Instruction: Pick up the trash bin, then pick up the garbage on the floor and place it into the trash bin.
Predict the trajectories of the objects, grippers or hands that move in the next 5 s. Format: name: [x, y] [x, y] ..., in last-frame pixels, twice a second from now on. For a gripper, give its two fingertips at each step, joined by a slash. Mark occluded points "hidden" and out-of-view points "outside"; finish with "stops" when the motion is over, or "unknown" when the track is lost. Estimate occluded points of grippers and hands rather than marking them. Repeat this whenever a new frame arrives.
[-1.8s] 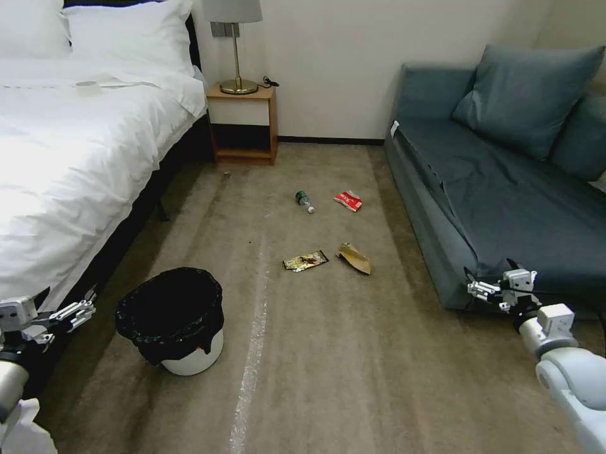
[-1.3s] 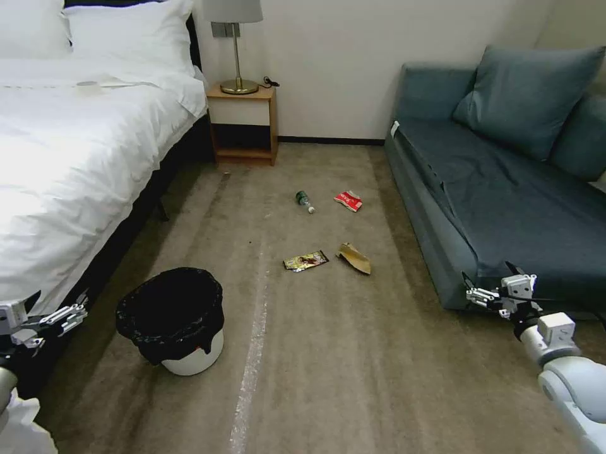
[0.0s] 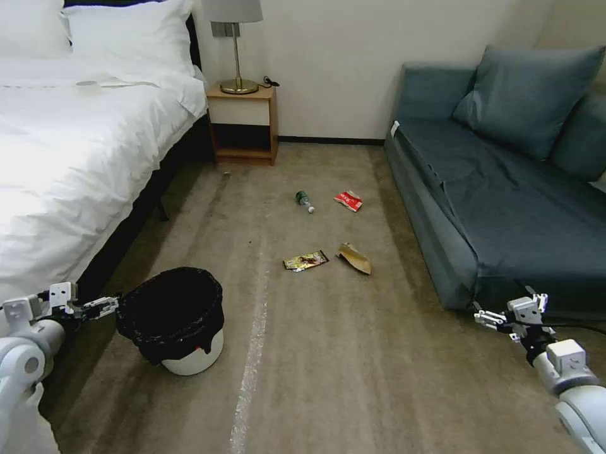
white trash bin with black liner: [174, 320] [174, 320] [174, 319] [174, 319] [180, 318] [190, 309] [194, 292] [179, 285] [161, 279] stops
robot's left gripper: [79, 303]/[122, 295] [116, 291]/[152, 285] [126, 300]/[161, 295] [133, 305]/[160, 300] [147, 302]/[155, 300] [158, 291]/[161, 290] [161, 266]/[163, 266] [150, 257]/[152, 258] [122, 247]/[124, 247] [123, 247]/[125, 248] [129, 247]/[131, 247]
robot's right gripper: [517, 283]/[471, 296] [525, 290]/[477, 302] [531, 291]/[482, 302] [526, 295]/[478, 305] [526, 295]/[478, 304] [527, 295]/[479, 303] [527, 297]/[479, 302] [522, 291]/[476, 296] [512, 287]/[467, 293] [506, 286]/[462, 292] [481, 287]/[440, 294]

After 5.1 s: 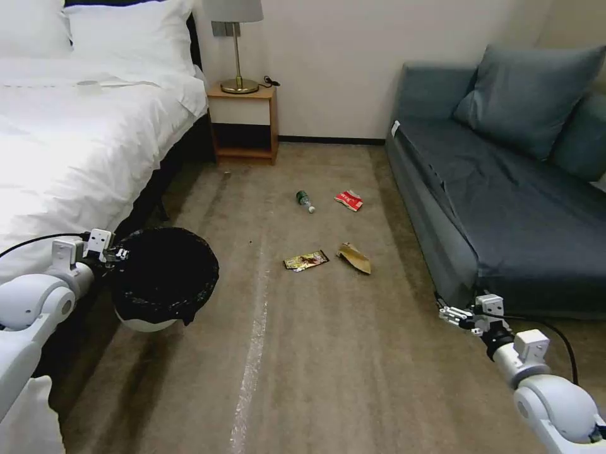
white trash bin with black liner: [164, 278] [163, 278] [163, 277] [163, 275] [163, 275] [164, 276] [164, 276] [166, 276] [169, 279] [176, 286] [172, 309]
brown paper bag: [355, 258] [355, 259] [355, 260] [357, 270] [359, 282] [362, 297] [366, 316] [372, 337] [376, 354] [378, 364] [379, 368]
yellow snack wrapper: [306, 261] [306, 262] [306, 263] [306, 273] [306, 285] [306, 300] [307, 318] [309, 339] [310, 356] [310, 366] [311, 370]
red snack wrapper: [348, 201] [348, 201] [348, 201] [350, 208] [351, 215] [354, 224] [357, 235] [361, 247] [363, 257] [365, 262] [365, 264]
robot's left gripper: [129, 247]/[131, 247] [129, 247]/[131, 247] [129, 247]/[130, 247] [129, 246]/[131, 246] [129, 245]/[131, 246] [130, 246]/[131, 246] [131, 247]/[132, 248] [131, 247]/[133, 248] [133, 247]/[135, 248] [144, 253]/[146, 253] [136, 278]/[138, 279]
robot's right gripper: [475, 287]/[435, 294] [467, 289]/[429, 296] [464, 291]/[426, 298] [458, 291]/[422, 298] [450, 290]/[415, 297] [449, 290]/[413, 297] [448, 294]/[412, 301] [446, 297]/[411, 304] [443, 300]/[408, 308] [435, 314]/[404, 329] [411, 364]/[385, 385]

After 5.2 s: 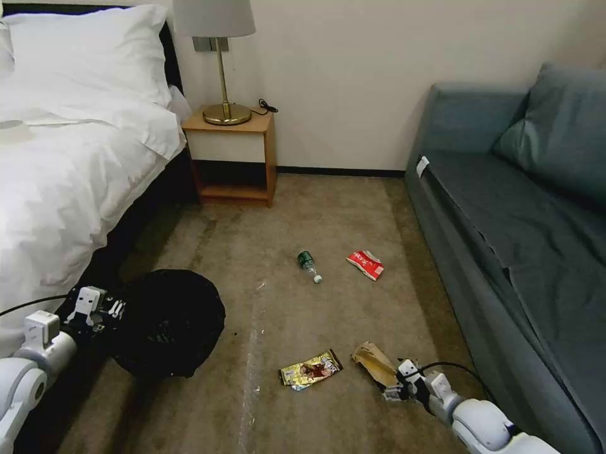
white trash bin with black liner: [168, 323] [170, 330] [165, 335] [165, 340] [166, 341] [174, 338] [183, 331] [177, 330] [177, 324] [184, 319] [192, 314]
brown paper bag: [379, 368] [378, 368] [372, 367] [365, 370] [375, 359] [374, 314] [318, 276] [237, 269] [201, 283] [203, 303] [205, 323]
robot's left gripper: [130, 292]/[132, 293] [137, 299]/[139, 299] [130, 300]/[132, 301] [131, 305]/[133, 305] [133, 305]/[135, 305] [145, 301]/[146, 301] [155, 296]/[157, 296] [143, 299]/[144, 299] [142, 294]/[144, 294] [154, 287]/[155, 287] [165, 286]/[167, 287]
robot's right gripper: [399, 361]/[375, 382] [397, 360]/[374, 380] [379, 353]/[358, 371] [362, 362]/[349, 373] [368, 353]/[367, 354] [369, 308]/[369, 308] [321, 272]/[321, 272] [227, 269]/[227, 269] [189, 278]/[189, 278] [188, 285]/[183, 291] [197, 278]/[175, 301]

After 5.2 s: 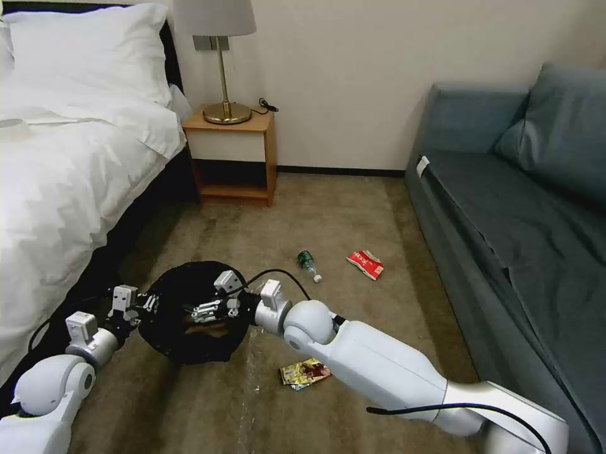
white trash bin with black liner: [194, 312] [185, 322] [182, 331] [186, 334] [190, 336] [193, 336] [192, 336] [193, 336] [197, 339] [208, 336] [221, 328]
brown paper bag: [205, 329] [197, 333] [194, 340] [198, 341] [203, 343] [205, 344] [205, 343] [205, 343] [209, 345] [219, 342] [232, 335]
yellow snack wrapper: [311, 370] [311, 370] [311, 370] [311, 370] [311, 369] [311, 369] [311, 368] [316, 368] [323, 367] [331, 343] [325, 303]
robot's left gripper: [164, 286]/[165, 287] [149, 295]/[150, 295] [148, 304]/[150, 305] [152, 307]/[154, 307] [157, 308]/[159, 308] [159, 310]/[161, 310] [159, 309]/[160, 310] [159, 309]/[160, 309] [163, 309]/[164, 309] [175, 308]/[177, 309] [192, 300]/[193, 301]
robot's right gripper: [205, 274]/[178, 303] [289, 265]/[266, 288] [335, 299]/[316, 323] [332, 355]/[315, 383] [319, 359]/[302, 386] [322, 359]/[305, 385] [317, 366]/[305, 384] [312, 373]/[309, 377] [315, 377]/[315, 377] [334, 339]/[334, 340] [328, 302]/[328, 303]

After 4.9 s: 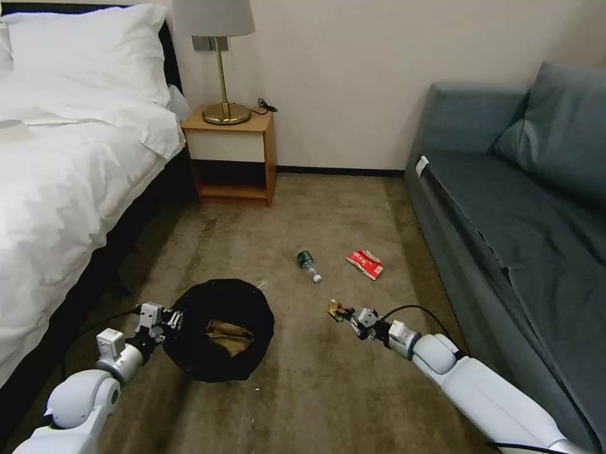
white trash bin with black liner: [219, 330] [232, 321] [236, 318] [234, 316] [235, 314] [237, 307] [220, 303] [205, 313] [196, 321] [192, 324] [187, 325]
brown paper bag: [229, 337] [241, 329] [245, 327] [243, 326] [245, 323] [246, 318] [230, 313] [216, 323] [209, 330] [207, 333] [203, 334]
yellow snack wrapper: [338, 311] [274, 269] [237, 295] [230, 313] [246, 321] [247, 315] [231, 309] [217, 319] [210, 326] [207, 328] [203, 329]
robot's left gripper: [188, 302]/[190, 302] [201, 293]/[203, 294] [207, 291]/[208, 292] [204, 290]/[206, 291] [205, 294]/[207, 295] [207, 283]/[208, 283] [190, 275]/[191, 275] [173, 285]/[175, 285] [166, 290]/[167, 290] [163, 295]/[165, 295] [158, 293]/[160, 293]
robot's right gripper: [339, 311]/[339, 311] [276, 271]/[276, 271] [242, 297]/[242, 297] [241, 296]/[231, 309] [291, 272]/[264, 293] [355, 269]/[327, 283] [393, 280]/[364, 291] [403, 287]/[374, 299] [402, 291]/[373, 302] [403, 292]/[374, 305] [404, 295]/[375, 308]

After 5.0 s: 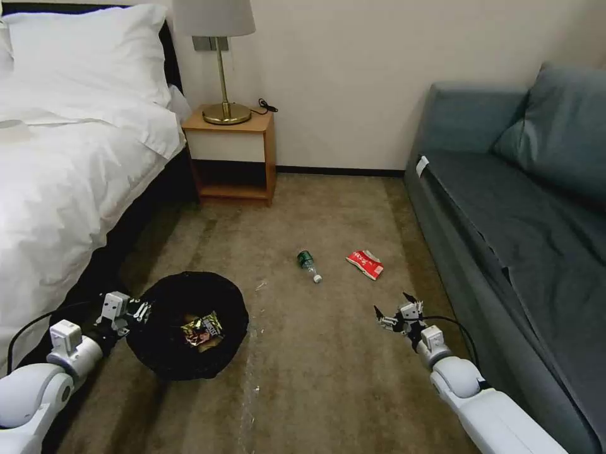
white trash bin with black liner: [187, 325] [184, 323] [182, 320] [181, 317] [182, 318] [183, 323] [185, 322] [192, 322] [198, 320] stops
brown paper bag: [203, 334] [199, 330] [198, 328] [197, 325] [198, 327] [199, 331] [202, 329] [206, 330] [211, 328] stops
yellow snack wrapper: [203, 329] [199, 325] [198, 323] [196, 321] [197, 323] [199, 327] [202, 325] [208, 326] [213, 324] stops
red snack wrapper: [365, 264] [365, 267] [370, 290] [375, 312] [381, 338] [383, 349] [383, 349] [382, 344] [379, 341] stops
robot's left gripper: [158, 293]/[160, 293] [154, 290]/[156, 290] [150, 284]/[152, 284] [150, 284]/[152, 284] [151, 287]/[153, 288] [154, 291]/[156, 292] [154, 291]/[155, 291] [160, 295]/[161, 295] [165, 294]/[167, 295] [172, 290]/[173, 291] [169, 291]/[171, 291]
robot's right gripper: [404, 295]/[375, 308] [402, 296]/[373, 309] [400, 296]/[371, 309] [398, 298]/[370, 311] [395, 300]/[367, 313] [395, 310]/[368, 326] [387, 330]/[366, 349] [380, 328]/[362, 349] [379, 322]/[362, 342] [383, 312]/[365, 331] [384, 326]/[366, 344]

